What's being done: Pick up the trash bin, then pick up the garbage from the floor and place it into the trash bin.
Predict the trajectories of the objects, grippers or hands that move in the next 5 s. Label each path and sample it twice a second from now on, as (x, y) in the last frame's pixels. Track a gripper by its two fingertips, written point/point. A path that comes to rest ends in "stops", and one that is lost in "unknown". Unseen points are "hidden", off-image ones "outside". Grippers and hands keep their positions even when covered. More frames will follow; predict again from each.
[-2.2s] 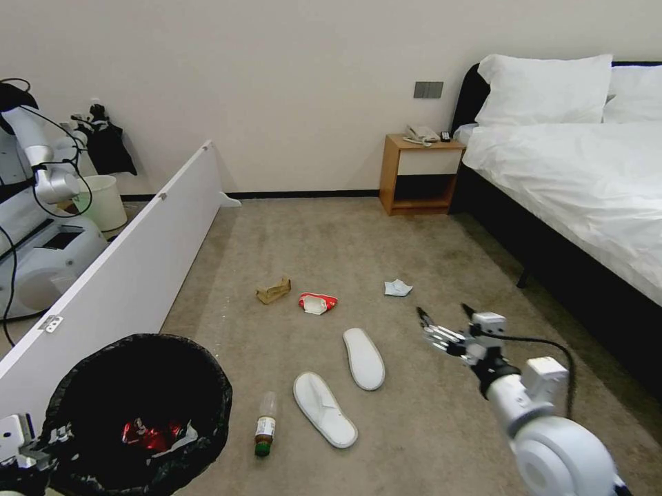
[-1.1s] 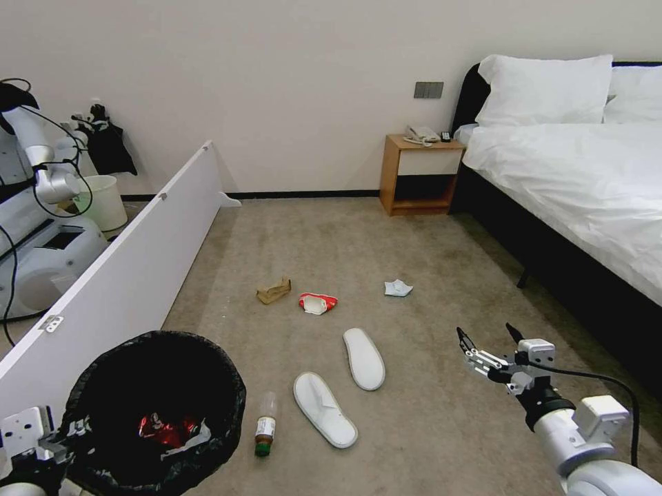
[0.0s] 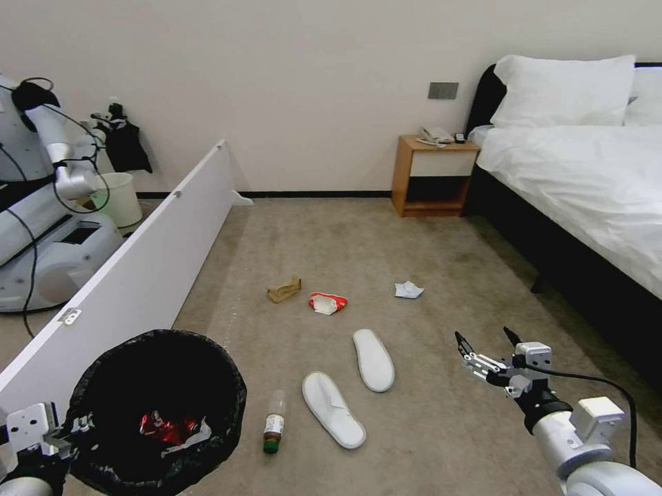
plastic bottle with green cap: (275, 422) (286, 419) (290, 419) (289, 422) (288, 427) (288, 433) (288, 440) (288, 442) (288, 442) (292, 442) (318, 440)
white slipper: (333, 410) (345, 411) (348, 411) (348, 414) (348, 419) (349, 425) (350, 431) (351, 433) (351, 433) (354, 435) (380, 440)

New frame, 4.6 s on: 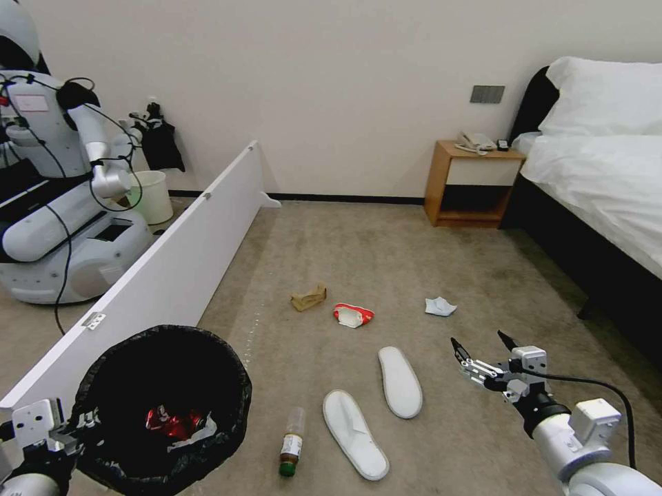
plastic bottle with green cap: (293, 442) (325, 439) (348, 440) (367, 441) stops
white slipper: (355, 435) (387, 441) (412, 450) (432, 457) stops
robot's left gripper: (93, 405)/(95, 404) (93, 405)/(95, 404) (94, 404)/(95, 404) (91, 405)/(93, 405) (91, 407)/(93, 407) (90, 409)/(91, 409) (90, 409)/(91, 408) (87, 413)/(89, 413) stops
robot's right gripper: (501, 337)/(454, 342) (501, 336)/(454, 342) (501, 334)/(454, 340) (498, 338)/(451, 343) (459, 364)/(417, 367) (419, 408)/(379, 407) (409, 426)/(371, 423) (391, 432)/(355, 426) (387, 429)/(352, 420) (389, 435)/(355, 425) (387, 439)/(354, 427)

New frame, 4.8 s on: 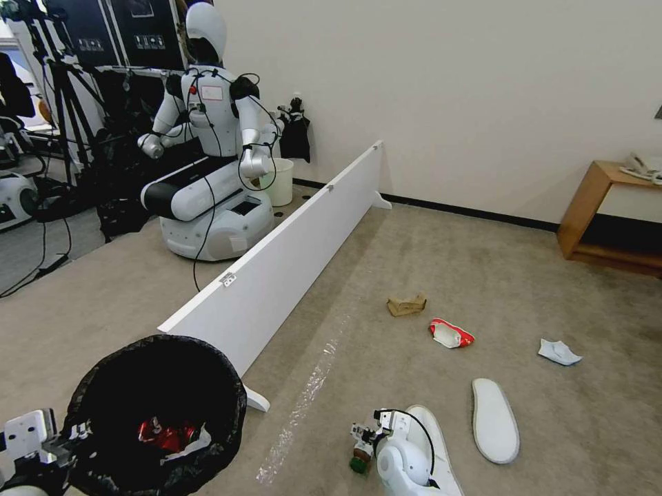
trash bin with black liner: (154, 417) (155, 416) (156, 415) (161, 415) (191, 417) (210, 418) (209, 419) stops
plastic bottle with green cap: (367, 441) (368, 444) (368, 446) (374, 441) (405, 386) (374, 336) (290, 311) (206, 286) (202, 338) (218, 409) (231, 465)
robot's left gripper: (85, 417)/(87, 416) (86, 414)/(88, 414) (86, 412)/(88, 411) (88, 413)/(89, 412) (117, 416)/(119, 416) (156, 409)/(157, 409) (150, 414)/(151, 414) (146, 413)/(147, 412) (145, 410)/(146, 410) (149, 416)/(150, 416) (150, 417)/(151, 416)
robot's right gripper: (389, 438)/(355, 427) (384, 439)/(354, 429) (378, 438)/(361, 432) (377, 438)/(366, 434) (409, 391)/(398, 388) (421, 274)/(409, 275) (298, 191)/(287, 199) (185, 245)/(178, 266) (172, 291)/(166, 314) (185, 339)/(180, 367) (196, 334)/(184, 396)

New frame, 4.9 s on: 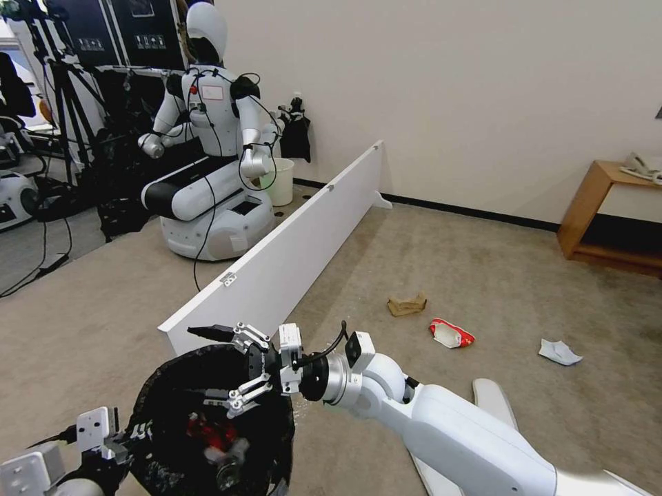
robot's left gripper: (150, 417)/(151, 417) (151, 415)/(152, 414) (152, 407)/(153, 407) (156, 403)/(157, 402) (154, 405)/(155, 405) (152, 406)/(153, 406) stops
robot's right gripper: (194, 336)/(183, 391) (195, 329)/(182, 396) (361, 222)/(325, 244) (473, 284)/(429, 294) (486, 360)/(443, 367) (476, 391)/(436, 395) (467, 427)/(429, 428) (453, 437)/(416, 438) (447, 431)/(414, 431) (435, 433)/(422, 433) (429, 435)/(429, 435)

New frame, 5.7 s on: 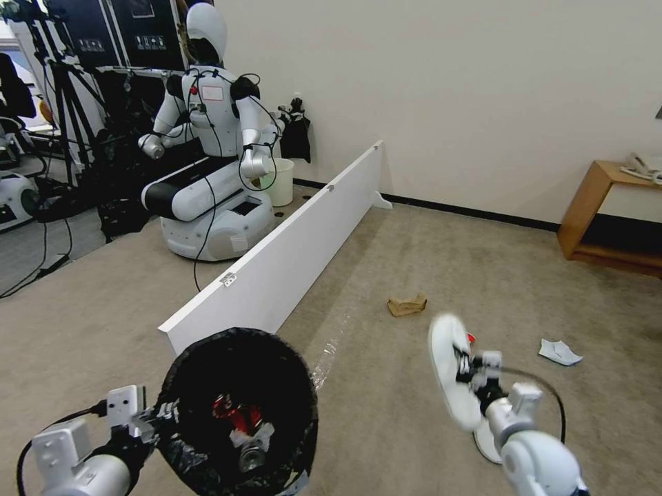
trash bin with black liner: (237, 414) (249, 414) (260, 414) (255, 413) (256, 412) (258, 412) (260, 413) (262, 413) (258, 410) (250, 407) (242, 407)
plastic bottle with green cap: (253, 454) (264, 456) (275, 457) (267, 456) (269, 455) (271, 456) (274, 456) (276, 457) (272, 452) (265, 447) (258, 448)
white slipper: (455, 372) (392, 296) (328, 221) (246, 266) (228, 320) (225, 364) (241, 401) (250, 422) (247, 419) (239, 415) (231, 417)
robot's left gripper: (176, 397)/(177, 397) (197, 389)/(198, 389) (211, 388)/(212, 388) (203, 390)/(204, 390) (203, 389)/(204, 389) (204, 389)/(205, 389) (207, 391)/(208, 391) (208, 391)/(209, 391) (205, 391)/(206, 391) (193, 386)/(194, 386) (186, 388)/(187, 387)
robot's right gripper: (455, 353)/(455, 353) (438, 246)/(437, 246) (349, 180)/(349, 180) (259, 244)/(259, 244) (227, 305)/(227, 305) (229, 348)/(229, 348) (234, 352)/(233, 360) (235, 343)/(229, 378) (255, 303)/(245, 352) (404, 247)/(373, 261) (535, 282)/(484, 287)

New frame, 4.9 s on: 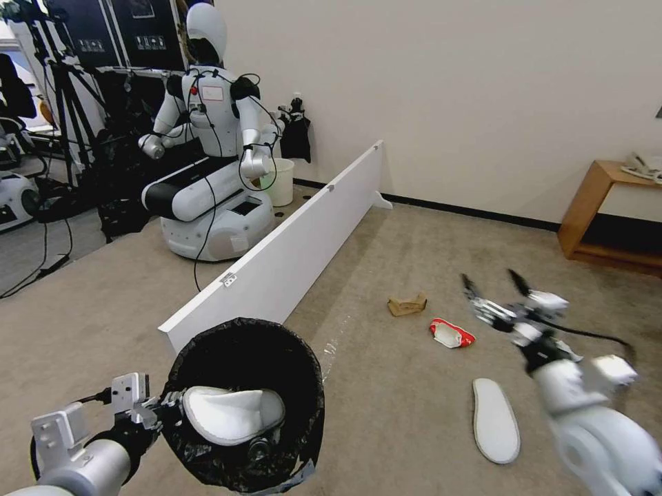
trash bin with black liner: (243, 406) (236, 411) (229, 416) (229, 416) (230, 416) stops
plastic bottle with green cap: (260, 446) (253, 453) (246, 459) (246, 459) (247, 458) (247, 456) stops
white slipper: (233, 415) (226, 422) (219, 428) (218, 428) (219, 427) (220, 425) stops
robot's left gripper: (187, 386)/(188, 385) (172, 398)/(173, 398) (169, 402)/(171, 402) (171, 400)/(172, 400) (172, 399)/(173, 399) (172, 399)/(173, 399) stops
robot's right gripper: (502, 271)/(457, 276) (610, 337)/(544, 338) (600, 351)/(537, 350) (591, 356)/(530, 353) (588, 357)/(528, 355) (584, 360)/(525, 358) (581, 362)/(523, 360) (576, 364)/(519, 361) stops

